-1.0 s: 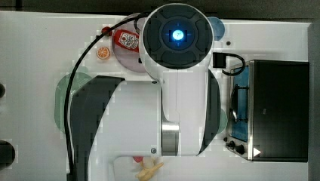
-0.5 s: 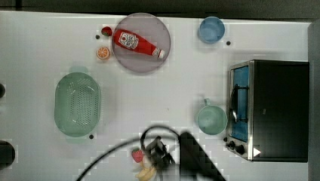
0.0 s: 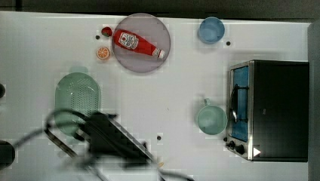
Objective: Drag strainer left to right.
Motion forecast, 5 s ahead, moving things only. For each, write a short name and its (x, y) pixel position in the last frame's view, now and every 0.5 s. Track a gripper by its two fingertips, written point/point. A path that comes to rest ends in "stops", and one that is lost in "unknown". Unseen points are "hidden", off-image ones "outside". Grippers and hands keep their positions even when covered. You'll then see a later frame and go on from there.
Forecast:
green oval strainer: (78, 104) (78, 104) (78, 104) (78, 104) (78, 104) (85, 105) (98, 108) (121, 106) (148, 110) (161, 111) (167, 110)
gripper: (141, 152)/(110, 123) (87, 128)/(66, 109) (69, 122)/(57, 100) (78, 121)/(75, 100) (95, 117)/(94, 97) (100, 116)/(101, 96) (111, 120)/(112, 100) (136, 115)/(137, 95) (157, 120)/(159, 100) (171, 122)/(173, 103) (182, 121)/(183, 101)

